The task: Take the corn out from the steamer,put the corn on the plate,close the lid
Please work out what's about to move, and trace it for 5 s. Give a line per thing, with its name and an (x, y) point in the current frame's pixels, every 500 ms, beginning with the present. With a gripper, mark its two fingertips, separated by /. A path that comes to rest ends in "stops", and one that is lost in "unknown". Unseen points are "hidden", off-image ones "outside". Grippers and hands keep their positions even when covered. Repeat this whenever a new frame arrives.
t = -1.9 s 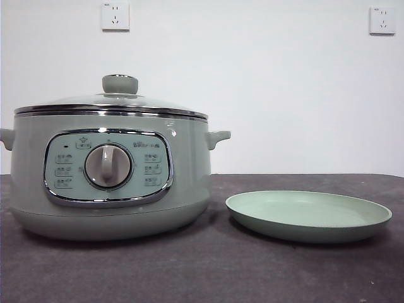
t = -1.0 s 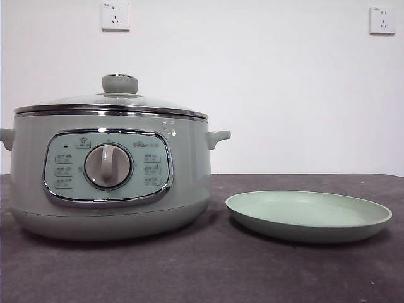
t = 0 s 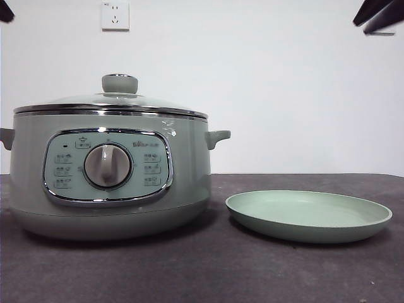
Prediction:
glass steamer lid with knob: (112, 100) (112, 100) (112, 100) (112, 100) (112, 100) (82, 50) hidden hidden hidden (32, 1) (36, 2)
yellow corn cob: hidden hidden hidden hidden hidden hidden hidden hidden (139, 87) (237, 76) (328, 123)
left gripper: (9, 21)/(13, 17) (41, 50)/(74, 26) (100, 67)/(133, 47) (104, 92)/(144, 88) (107, 92)/(142, 90) (76, 36)/(108, 31) outside outside outside outside outside
right gripper: (355, 24)/(365, 33) (341, 24)/(376, 54) (341, 24)/(376, 54) (341, 24)/(376, 54) (337, 21)/(372, 51) (288, 9)/(319, 44) (185, 26)/(220, 59) (137, 114)/(175, 125) (124, 123)/(157, 115) (222, 87)/(245, 72) (312, 137)/(332, 120)

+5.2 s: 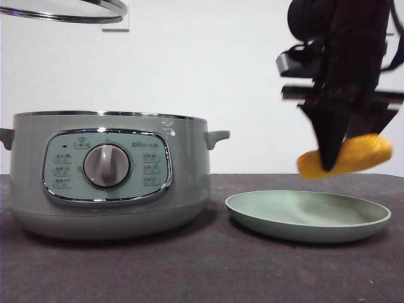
glass steamer lid with knob: (38, 3) (38, 3) (44, 8) (60, 28) (90, 64) (103, 88) (109, 96) stops
yellow corn cob: (345, 157) (317, 185) (317, 200) (317, 206) stops
left gripper: outside outside outside (50, 8)/(82, 4) (85, 48)/(119, 44) (100, 77)/(135, 74) (106, 90)/(141, 88) (106, 90)/(143, 87) (89, 72)/(134, 68) (19, 9)/(65, 10) outside
right gripper: (328, 171)/(348, 155) (300, 196)/(329, 183) (299, 212)/(326, 198) (287, 181)/(334, 178) (295, 117)/(343, 121) (300, 97)/(349, 102) (303, 99)/(352, 104) (305, 100)/(354, 105) (310, 90)/(354, 95) (331, 47)/(355, 51) (363, 24)/(366, 28)

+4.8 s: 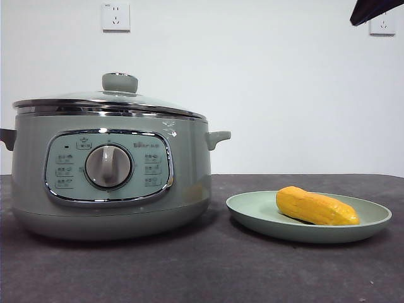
right gripper: (352, 23)/(355, 25) (375, 27)/(378, 32) (378, 27)/(381, 32) (378, 28)/(381, 33) (378, 29)/(381, 34) (379, 30)/(382, 35) (379, 30)/(382, 36) (380, 28)/(384, 33) outside outside outside

